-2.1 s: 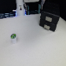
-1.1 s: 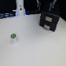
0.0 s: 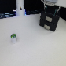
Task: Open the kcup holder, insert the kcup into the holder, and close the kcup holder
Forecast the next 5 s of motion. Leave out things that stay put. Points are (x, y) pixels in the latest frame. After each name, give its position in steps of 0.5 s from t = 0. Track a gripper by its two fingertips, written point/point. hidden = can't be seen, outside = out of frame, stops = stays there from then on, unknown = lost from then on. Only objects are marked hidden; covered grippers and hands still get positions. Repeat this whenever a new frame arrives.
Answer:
black k-cup drawer with silver handle: (49, 18) (49, 18) (49, 18) (49, 18) (49, 18) (49, 18) (49, 18) (49, 18) (49, 18) (49, 19) (49, 20)
robot gripper with teal fingertips: (45, 13)/(54, 16) (46, 17)/(54, 20) (46, 18)/(53, 20) (46, 19)/(52, 20) (46, 19)/(52, 21) (46, 19)/(52, 21) (46, 19)/(52, 21) (46, 19)/(52, 21) (46, 19)/(52, 21) (45, 21)/(52, 23) (44, 24)/(51, 26)

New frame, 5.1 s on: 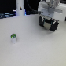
black k-cup drawer with silver handle: (49, 21) (48, 22) (48, 23) (48, 24) stops
robot gripper with teal fingertips: (44, 25)/(51, 26) (43, 27)/(50, 30) (42, 30)/(50, 33) (41, 31)/(50, 36) (38, 30)/(48, 37) (34, 29)/(43, 38) (30, 27)/(36, 38) (26, 26)/(28, 38) (22, 26)/(21, 38) (16, 29)/(15, 41) (14, 32)/(13, 44)

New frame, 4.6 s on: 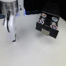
white k-cup with green lid: (14, 38) (14, 38) (14, 38) (14, 38) (14, 38) (14, 38) (14, 38) (14, 39) (15, 36) (17, 31) (24, 22)
robot gripper with teal fingertips: (15, 29)/(14, 41) (14, 33)/(13, 44) (14, 33)/(13, 44) (14, 33)/(13, 44) (15, 33)/(14, 45) (15, 33)/(14, 45) (15, 34)/(14, 45) (15, 36)/(14, 43) (16, 33)/(16, 38) (18, 27)/(18, 32) (23, 17)/(26, 22)

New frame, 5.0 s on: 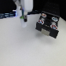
white k-cup with green lid: (24, 22) (30, 13) (36, 10) (41, 8) (45, 8) (47, 11) (47, 14) (48, 16) (48, 19) (49, 20) (50, 17)
robot gripper with teal fingertips: (23, 17)/(26, 22) (29, 9)/(33, 12) (35, 5)/(39, 8) (39, 3)/(45, 5) (43, 4)/(48, 6) (45, 7)/(50, 8) (45, 10)/(50, 12) (46, 11)/(52, 13) (46, 14)/(52, 16) (47, 15)/(53, 17) (48, 13)/(54, 15)

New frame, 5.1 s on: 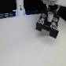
white k-cup with green lid: (50, 17) (50, 18) (50, 18) (50, 17) (49, 17) (49, 16) (49, 16) (49, 17) (49, 17) (49, 17) (49, 17)
robot gripper with teal fingertips: (48, 12)/(54, 14) (48, 13)/(53, 15) (48, 13)/(54, 15) (48, 12)/(53, 14) (47, 13)/(53, 15) (47, 12)/(53, 13) (47, 12)/(52, 14) (47, 12)/(52, 14) (47, 12)/(52, 14) (47, 12)/(53, 14) (47, 13)/(53, 15)

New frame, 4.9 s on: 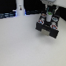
white k-cup with green lid: (49, 17) (48, 20) (48, 21) (48, 22) (48, 22) hidden hidden hidden hidden hidden hidden
black k-cup drawer with silver handle: (48, 24) (48, 24) (48, 25) (48, 25) (48, 25) (48, 25) (48, 25) (48, 25) (48, 23) (49, 22) (49, 21)
robot gripper with teal fingertips: (47, 12)/(53, 14) (46, 16)/(52, 18) (46, 18)/(52, 20) (46, 17)/(56, 19) (44, 17)/(55, 19) (43, 21)/(54, 23) (42, 27)/(53, 30) (41, 32)/(52, 37) (43, 32)/(54, 34) (46, 31)/(55, 32) (49, 30)/(57, 30)

